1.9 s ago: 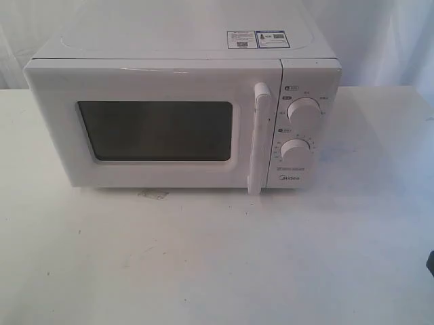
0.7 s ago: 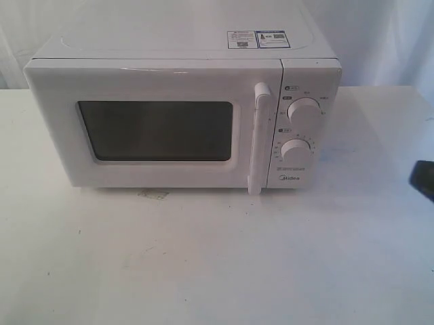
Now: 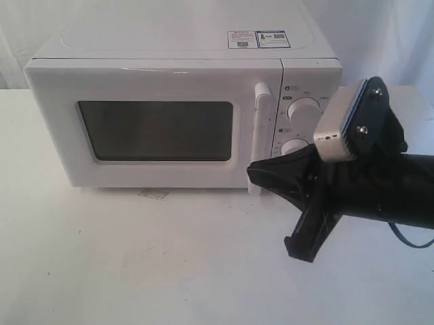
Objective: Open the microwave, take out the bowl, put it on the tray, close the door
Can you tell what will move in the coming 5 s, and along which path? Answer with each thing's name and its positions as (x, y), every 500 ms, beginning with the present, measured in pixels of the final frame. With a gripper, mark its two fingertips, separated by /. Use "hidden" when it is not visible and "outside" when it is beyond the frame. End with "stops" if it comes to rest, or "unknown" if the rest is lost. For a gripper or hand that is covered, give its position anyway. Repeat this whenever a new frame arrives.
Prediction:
right gripper: (249, 174)/(252, 167) (251, 147)/(267, 128) (263, 137)/(282, 113) (256, 146)/(273, 117) (254, 143)/(274, 116) (252, 139)/(274, 113) (247, 134)/(272, 110) (237, 136)/(268, 113) (238, 136)/(267, 116) (239, 135)/(267, 115) (238, 131)/(267, 113)

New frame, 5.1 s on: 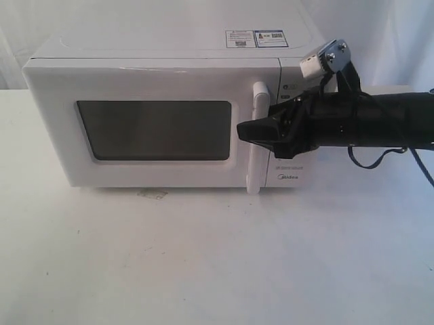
white microwave door: (156, 125) (156, 125) (156, 125) (156, 125) (156, 125) (156, 125) (155, 127) (154, 129) (153, 134) (151, 142) (150, 150)
right gripper: (238, 131)/(267, 113) (245, 118)/(267, 103) (242, 119)/(266, 104) (239, 120)/(265, 106) (237, 121)/(263, 108) (242, 119)/(263, 110) (240, 123)/(262, 113) (239, 127)/(262, 117) (248, 135)/(269, 125) (274, 147)/(289, 138) (300, 159)/(308, 151)

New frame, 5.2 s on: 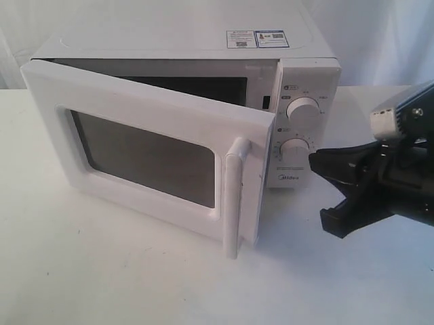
white microwave door: (149, 153) (149, 153) (144, 161) (117, 188) (77, 203) (56, 204) (51, 204) stops
right gripper: (310, 163)/(316, 156) (284, 144)/(289, 136) (252, 143)/(255, 134) (189, 181)/(192, 173) (140, 221)/(144, 213) (147, 200)/(152, 194) (178, 143)/(185, 140) (184, 101)/(192, 101) (159, 87)/(168, 86) (152, 83)/(161, 82) (148, 84)/(157, 83)

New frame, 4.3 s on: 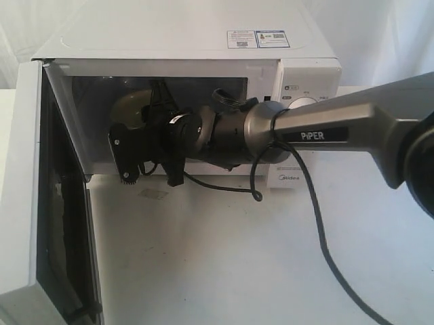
cream bowl: (142, 114) (142, 114) (142, 114) (139, 112) (138, 111) (153, 123) (172, 148) (222, 166) (296, 183) (357, 197) (361, 200)
right gripper: (153, 82)/(162, 81) (150, 83)/(159, 82) (146, 85)/(155, 83) (144, 88)/(153, 87) (146, 92)/(155, 91) (164, 98)/(173, 97) (193, 120)/(202, 119) (259, 136)/(270, 136) (326, 151)/(336, 147) (380, 164)/(389, 158) (383, 173)/(392, 166)

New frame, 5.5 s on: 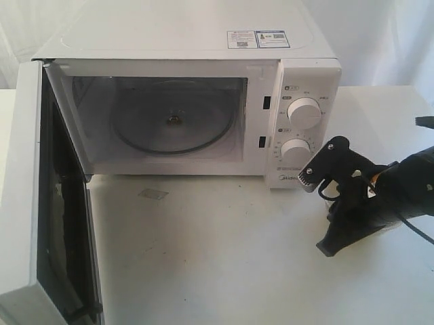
white microwave door: (47, 204) (47, 204) (47, 204) (47, 204) (47, 204) (47, 204) (53, 204) (81, 201) (109, 198) (142, 167) (155, 138)
left gripper: outside outside outside outside outside outside outside outside (43, 156)/(43, 149) (68, 117)/(67, 110) (104, 99)/(104, 93)
right gripper: (372, 183)/(396, 165) (373, 173)/(405, 150) (339, 170)/(361, 152) (288, 197)/(297, 186) (254, 239)/(257, 230) (265, 263)/(267, 255) (267, 256)/(269, 248) (271, 233)/(274, 224) (275, 210)/(279, 200) (314, 180)/(321, 167) (290, 187)/(296, 176)

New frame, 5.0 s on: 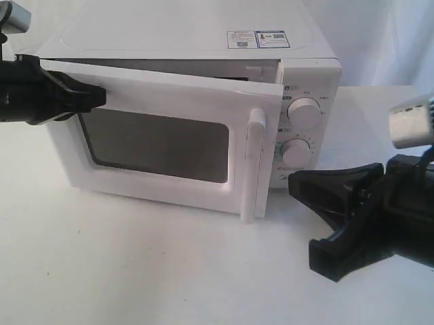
white microwave door: (155, 138) (156, 132) (156, 132) (156, 132) (156, 131) (156, 128) (156, 126) stops
left gripper: (104, 99)/(104, 93) (113, 93)/(113, 87) (92, 109)/(92, 103) (74, 123)/(74, 116) (61, 132)/(61, 125) (62, 133)/(62, 126) stops
right gripper: (290, 187)/(296, 176) (254, 166)/(260, 156) (227, 146)/(234, 139) (218, 132)/(225, 128) (220, 122)/(228, 121) (220, 116)/(228, 116) (220, 111)/(228, 110) (221, 111)/(229, 111) (226, 125)/(234, 124) (227, 132)/(235, 131) (226, 134)/(234, 133)

